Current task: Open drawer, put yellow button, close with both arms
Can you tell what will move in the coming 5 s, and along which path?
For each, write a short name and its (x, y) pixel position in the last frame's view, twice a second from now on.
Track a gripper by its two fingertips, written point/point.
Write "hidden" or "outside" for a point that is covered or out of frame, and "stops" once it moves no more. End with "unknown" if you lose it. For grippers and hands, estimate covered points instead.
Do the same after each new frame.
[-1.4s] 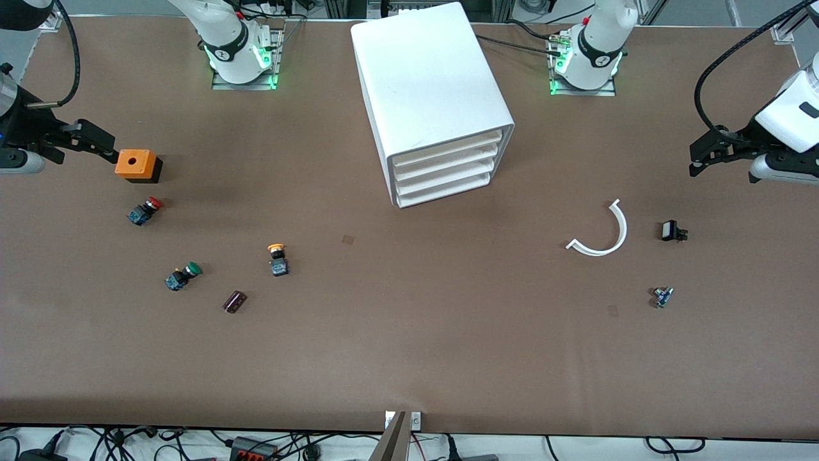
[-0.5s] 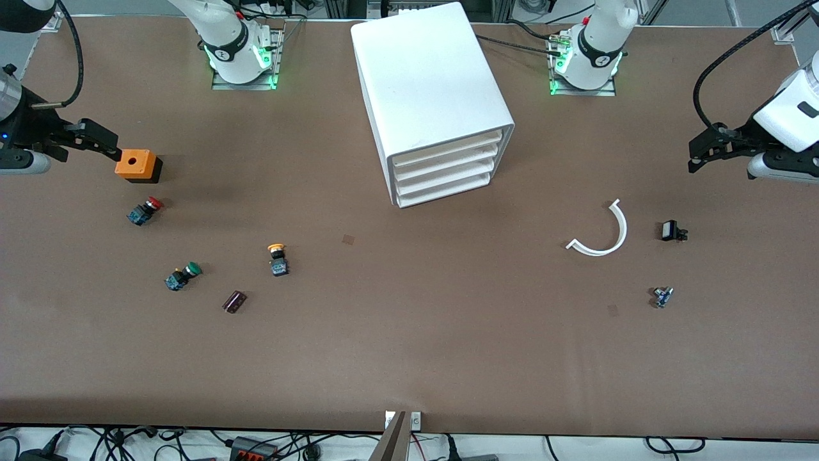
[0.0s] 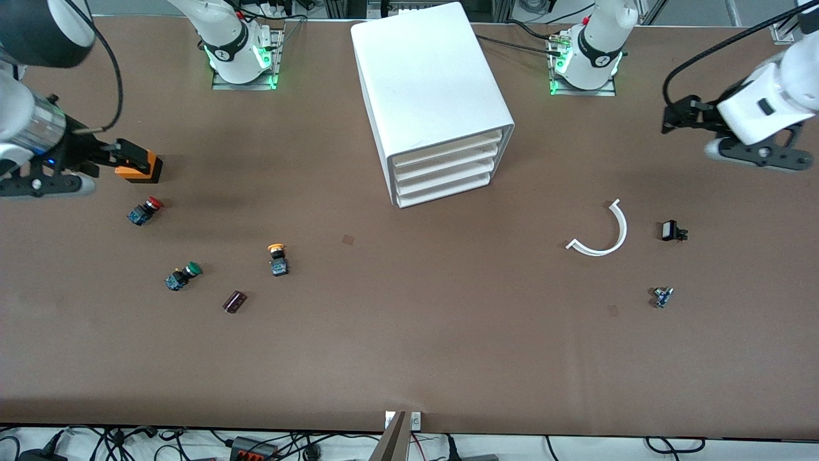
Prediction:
yellow push button: (278, 260) (278, 260) (278, 260) (278, 260) (278, 260) (278, 260) (278, 260) (278, 260) (298, 253) (319, 245) (379, 209)
white drawer: (444, 142) (444, 142) (444, 142) (444, 142) (445, 144) (445, 145) (455, 163) (461, 174) stops
robot's left gripper: (664, 129)/(713, 138) (580, 112)/(613, 131) (510, 151)/(522, 175) (473, 148)/(479, 170) (458, 139)/(460, 152) (456, 145)/(456, 148) (471, 178)/(472, 182) (479, 196)/(481, 205) (494, 190)/(510, 211) (553, 192)/(590, 207) (604, 199)/(652, 211)
robot's right gripper: (100, 173)/(146, 171) (153, 208)/(195, 203) (216, 229)/(253, 221) (233, 238)/(269, 229) (239, 242)/(274, 233) (252, 250)/(286, 241) (259, 262)/(291, 254) (269, 263)/(285, 260) (256, 278)/(273, 274) (277, 260)/(296, 252) (367, 207)/(386, 199)

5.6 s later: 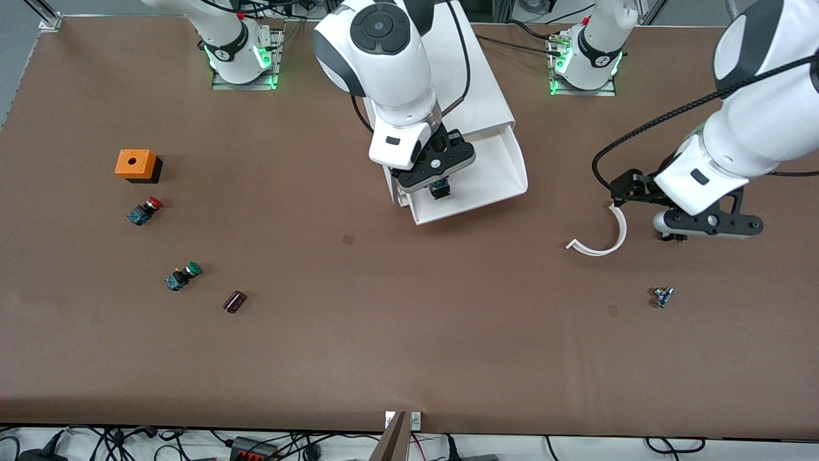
yellow push button: (439, 183) (458, 174) (457, 179) (456, 179) (456, 179) (456, 179) (456, 179) (456, 179) hidden hidden hidden
white drawer: (461, 174) (461, 174) (461, 174) (461, 174) (461, 174) (461, 174) (461, 174) (461, 174) (456, 166) (451, 155) (445, 143)
robot's left gripper: (617, 202)/(668, 206) (619, 182)/(668, 185) (619, 183)/(668, 186) (615, 193)/(664, 196) (599, 201)/(645, 204) (540, 216)/(581, 213) (485, 225)/(524, 218) (467, 229)/(503, 220) (450, 195)/(487, 186) (439, 171)/(475, 163) (433, 163)/(469, 154)
robot's right gripper: (425, 184)/(443, 176) (445, 173)/(462, 166) (444, 181)/(461, 175) (437, 183)/(475, 172) (347, 219)/(394, 216) (197, 269)/(244, 268) (122, 264)/(168, 268) (61, 234)/(110, 239) (29, 205)/(82, 207) (37, 183)/(90, 185) (48, 169)/(100, 171)

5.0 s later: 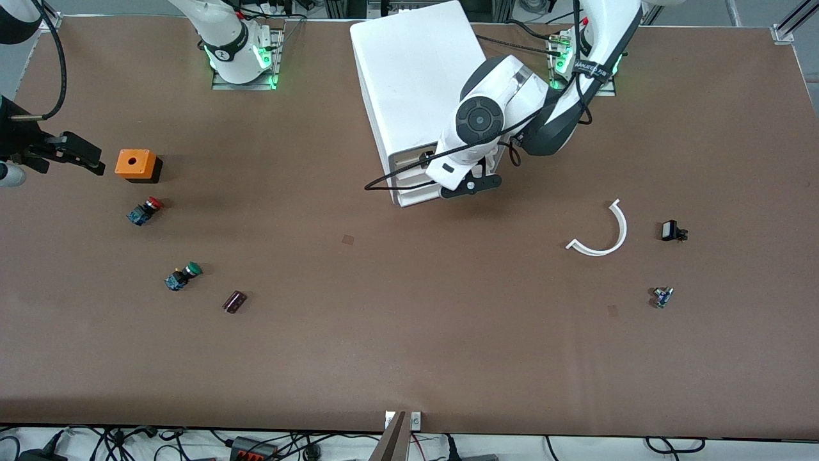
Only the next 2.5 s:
robot's left gripper: (433, 163)/(469, 155) (491, 201)/(531, 191) (601, 238)/(648, 237) (661, 194)/(712, 199) (685, 176)/(739, 182) (674, 173)/(726, 180)

